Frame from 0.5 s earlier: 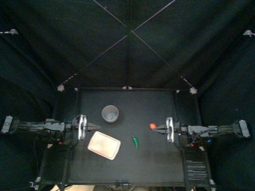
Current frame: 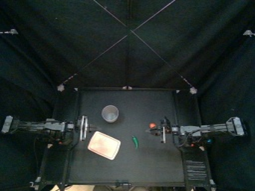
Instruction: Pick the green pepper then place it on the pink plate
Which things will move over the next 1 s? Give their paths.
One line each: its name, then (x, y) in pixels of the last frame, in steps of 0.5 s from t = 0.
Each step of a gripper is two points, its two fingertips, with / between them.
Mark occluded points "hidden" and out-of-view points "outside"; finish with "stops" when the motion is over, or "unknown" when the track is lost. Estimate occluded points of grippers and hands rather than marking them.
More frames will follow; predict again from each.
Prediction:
right gripper: (145, 131)/(145, 131) (143, 140)/(140, 135) (141, 144)/(137, 139)

